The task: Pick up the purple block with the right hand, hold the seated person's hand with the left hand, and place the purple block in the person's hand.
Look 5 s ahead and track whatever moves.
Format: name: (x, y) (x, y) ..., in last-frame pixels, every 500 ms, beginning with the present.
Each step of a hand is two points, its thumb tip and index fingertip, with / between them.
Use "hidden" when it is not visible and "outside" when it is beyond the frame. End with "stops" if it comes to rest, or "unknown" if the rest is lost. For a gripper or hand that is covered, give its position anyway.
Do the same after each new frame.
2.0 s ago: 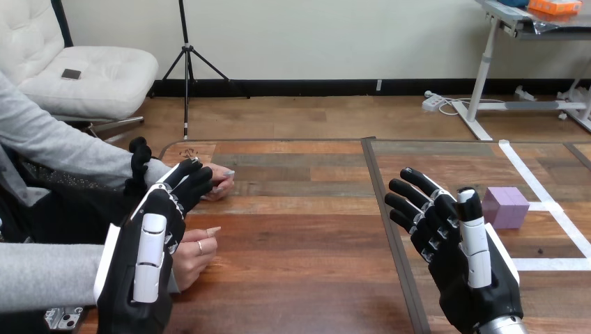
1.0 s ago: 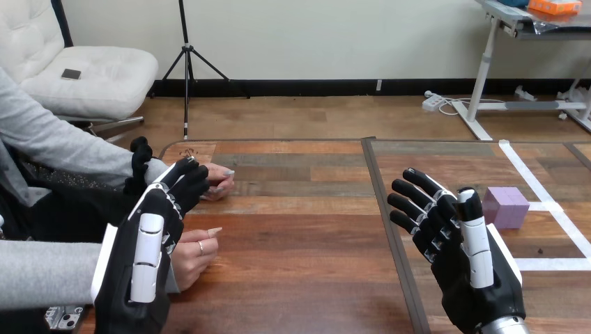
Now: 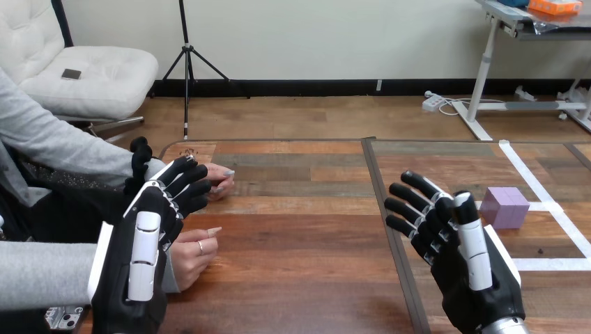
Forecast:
left robot hand: (152, 187)/(192, 157) (153, 187)/(190, 156) (155, 187)/(193, 157) (158, 188)/(195, 158) (158, 188)/(196, 159) (159, 188)/(197, 160) (159, 188)/(198, 160) (160, 189)/(199, 161) (162, 190)/(201, 162) stops
right robot hand: (463, 194)/(403, 175) (454, 196)/(406, 182) (484, 165)/(440, 158) (501, 135)/(463, 130) (504, 115)/(475, 112) (500, 113)/(500, 102) (505, 120)/(524, 104) (510, 123)/(536, 110) (505, 128)/(537, 115) (487, 148)/(527, 125) (475, 168)/(520, 143)

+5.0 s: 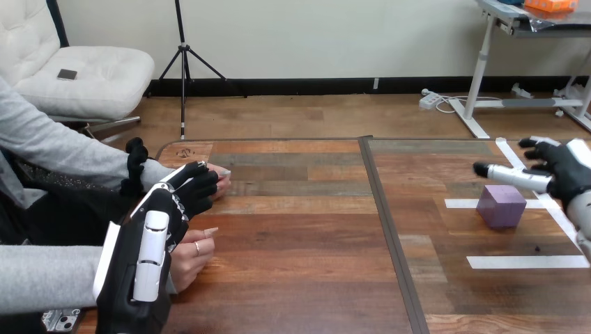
purple block: (501, 206) (497, 205) (493, 205) (489, 203) (486, 202) (485, 201) (486, 200) (485, 200) (482, 202) (475, 204) (470, 206)
left robot hand: (162, 189)/(204, 164) (161, 188)/(205, 163) (161, 186)/(206, 162) (161, 186)/(212, 167) (161, 186)/(214, 168) (163, 185)/(216, 169) (164, 187)/(217, 170) (166, 188)/(217, 171) stops
right robot hand: (475, 168)/(520, 143) (464, 178)/(511, 149) (454, 188)/(501, 154) (453, 189)/(501, 155) (445, 204)/(491, 170) (441, 212)/(485, 178) (442, 213)/(484, 178) (444, 212)/(485, 176) (446, 211)/(485, 175) (448, 210)/(483, 176) (447, 210)/(478, 179)

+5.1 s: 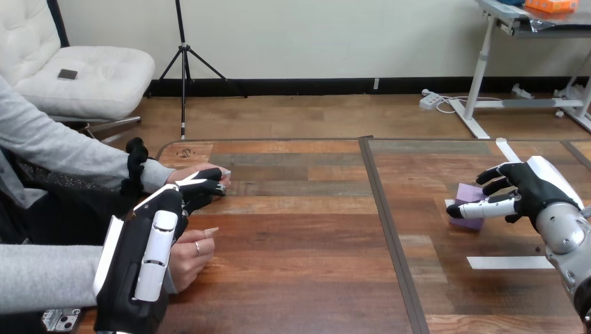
purple block: (469, 207) (460, 208) (456, 209) stops
right robot hand: (447, 210)/(477, 180) (441, 209)/(468, 180) (438, 210)/(464, 179) (436, 212)/(460, 179) (434, 210)/(457, 175) (430, 196)/(452, 158) (432, 182)/(454, 145) (437, 171)/(461, 135) (432, 177)/(459, 139) (426, 188)/(454, 147) (420, 195)/(451, 153)

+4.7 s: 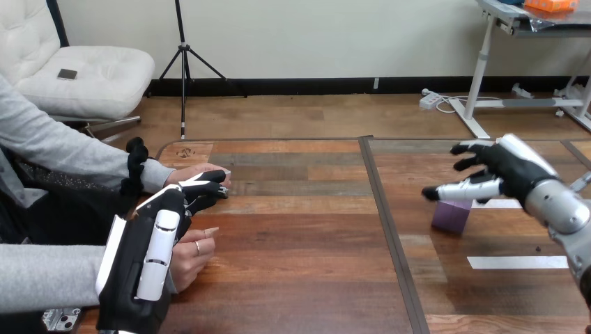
purple block: (452, 209) (452, 206) (451, 204) (448, 204) (445, 206) (443, 207) (440, 208) (437, 210) (436, 212) (435, 217) (434, 218)
right robot hand: (423, 192)/(452, 150) (418, 198)/(451, 154) (414, 203)/(450, 158) (411, 213)/(447, 165) (411, 226)/(444, 177) (413, 229)/(442, 180) (414, 229)/(438, 180) (413, 227)/(435, 180) (416, 224)/(435, 180) (422, 225)/(436, 182) (424, 227)/(437, 185)

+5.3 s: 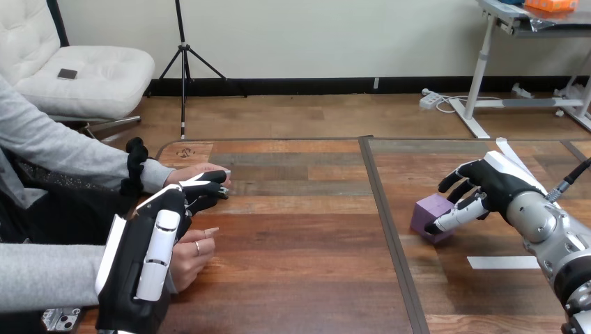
purple block: (434, 218) (434, 218) (434, 218) (434, 218) (433, 219) (433, 221) (432, 224) (430, 231) stops
right robot hand: (426, 229)/(440, 188) (426, 234)/(440, 192) (424, 236)/(443, 194) (420, 238)/(443, 196) (414, 237)/(437, 196) (409, 236)/(432, 197) (406, 236)/(426, 200) (406, 242)/(419, 207) (403, 242)/(416, 208) stops

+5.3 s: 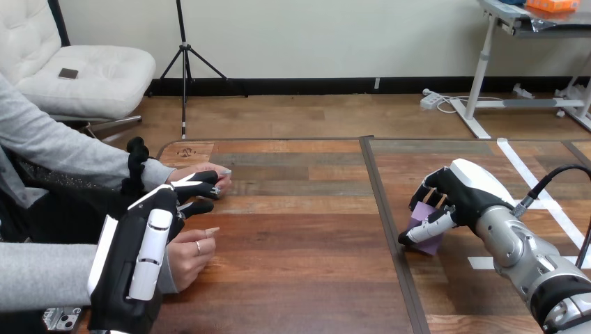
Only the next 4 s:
purple block: (426, 229) (425, 220) (424, 210) (426, 199) stops
left robot hand: (164, 188)/(217, 177) (175, 198)/(214, 187) (184, 208)/(206, 192) (188, 217)/(179, 172) (202, 233)/(171, 158) (207, 250)/(175, 163) (206, 262)/(179, 172) (207, 265)/(185, 177) (205, 261)/(184, 173)
right robot hand: (400, 239)/(411, 206) (398, 231)/(409, 198) (397, 223)/(407, 189) (399, 212)/(409, 178) stops

